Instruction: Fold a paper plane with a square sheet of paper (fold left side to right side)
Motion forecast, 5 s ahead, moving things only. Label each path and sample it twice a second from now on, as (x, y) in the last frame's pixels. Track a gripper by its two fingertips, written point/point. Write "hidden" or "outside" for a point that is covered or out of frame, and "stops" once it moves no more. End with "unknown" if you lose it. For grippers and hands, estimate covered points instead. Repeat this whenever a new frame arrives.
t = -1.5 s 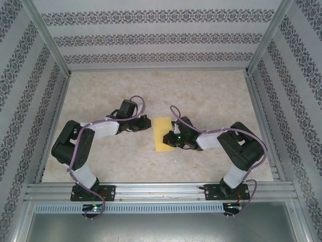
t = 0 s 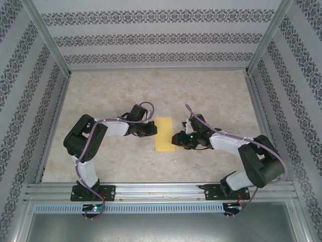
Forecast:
robot's left gripper: (156, 132)/(156, 132) (156, 132)/(156, 132) (156, 132)/(156, 132) (156, 132)/(156, 132) (156, 133)/(156, 133) (154, 128)/(157, 128) (166, 144)/(172, 150) (169, 145)/(176, 154) (171, 147)/(172, 148) (171, 147)/(171, 147) (165, 143)/(165, 143)
robot's right gripper: (172, 143)/(176, 145) (171, 147)/(175, 149) (170, 145)/(173, 147) (168, 137)/(171, 138) (170, 132)/(171, 133) (171, 134)/(171, 134) (171, 135)/(171, 135) (171, 135)/(171, 135) (171, 135)/(171, 135) (174, 126)/(176, 128) (179, 140)/(179, 140)

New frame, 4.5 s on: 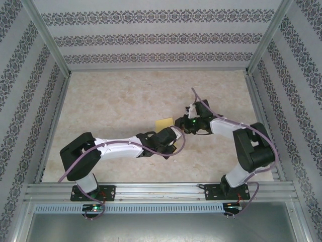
robot's left gripper: (171, 147)/(171, 147) (165, 143)/(165, 143) (162, 143)/(162, 143) (161, 142)/(161, 142) (162, 140)/(162, 140) (160, 140)/(160, 140) stops
robot's right gripper: (174, 127)/(176, 128) (179, 140)/(180, 140) (171, 152)/(171, 152) (172, 152)/(173, 152) (174, 150)/(174, 150) (174, 150)/(174, 150) (174, 150)/(174, 150) (174, 150)/(174, 150) (174, 150)/(174, 150) (174, 149)/(174, 149) (164, 142)/(164, 142)

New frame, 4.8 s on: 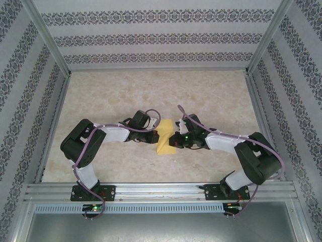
robot's left gripper: (158, 140)/(158, 140) (158, 140)/(158, 140) (158, 139)/(158, 139) (159, 139)/(159, 139) (157, 134)/(159, 134) (156, 142)/(157, 143) (162, 148)/(162, 148) (161, 149)/(162, 149) stops
robot's right gripper: (169, 144)/(169, 144) (162, 140)/(162, 140) (163, 141)/(163, 141) (164, 141)/(164, 141) (164, 142)/(164, 142) (164, 142)/(165, 142) (164, 142)/(165, 142) (165, 142)/(165, 142) (165, 142)/(165, 142) (166, 142)/(166, 142) (164, 144)/(164, 144)

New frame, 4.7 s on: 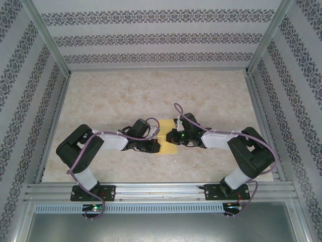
robot's left gripper: (160, 150)/(160, 150) (160, 150)/(160, 150) (160, 150)/(160, 150) (160, 150)/(160, 150) (160, 150)/(160, 150) (160, 149)/(160, 149) (160, 149)/(160, 149) (160, 149)/(160, 149) (160, 149)/(160, 149) (161, 145)/(161, 145) (166, 144)/(166, 144)
robot's right gripper: (166, 139)/(166, 139) (162, 144)/(162, 144) (163, 145)/(163, 145) (164, 144)/(164, 144) (167, 142)/(167, 142) (171, 137)/(171, 137) (175, 133)/(175, 133) (175, 127)/(175, 127) (168, 137)/(168, 137) stops

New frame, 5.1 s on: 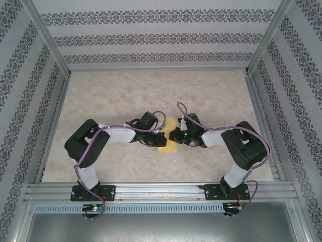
robot's left gripper: (166, 145)/(166, 145) (166, 146)/(166, 146) (164, 148)/(164, 148) (161, 151)/(161, 151) (159, 151)/(159, 151) (150, 138)/(156, 139) (153, 134)/(159, 135) (158, 135)/(162, 135) (161, 134)/(162, 134) (160, 132)/(160, 132) (159, 132)/(159, 132)
robot's right gripper: (169, 138)/(169, 138) (169, 138)/(169, 138) (170, 138)/(170, 138) (170, 138)/(170, 138) (170, 138)/(170, 138) (170, 126)/(173, 127) (184, 125)/(194, 128) (188, 128)/(198, 133) (186, 129)/(196, 134) (175, 132)/(183, 135) (167, 132)/(173, 135)

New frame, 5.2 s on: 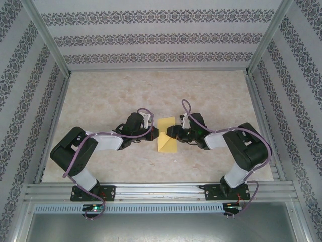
yellow folded paper: (167, 135) (167, 134) (169, 117) (170, 104) (167, 99) (162, 100) (159, 101) (155, 102) (148, 108) (136, 122) (134, 133)
robot's left gripper: (159, 132)/(159, 132) (158, 131)/(160, 131) (142, 118)/(150, 119) (135, 108)/(140, 110) (150, 109)/(153, 112) (156, 109)/(157, 111) (156, 110)/(156, 110) (155, 110)/(155, 110) (142, 118)/(142, 118) (130, 128)/(130, 128) (133, 141)/(133, 141)
robot's right gripper: (165, 133)/(170, 135) (165, 133)/(166, 134) (167, 123)/(167, 123) (173, 104)/(173, 104) (167, 103)/(167, 103) (164, 104)/(164, 104) (165, 103)/(165, 102) (173, 106)/(176, 104) (186, 109)/(197, 107) (189, 112)/(203, 113) (192, 114)/(206, 115)

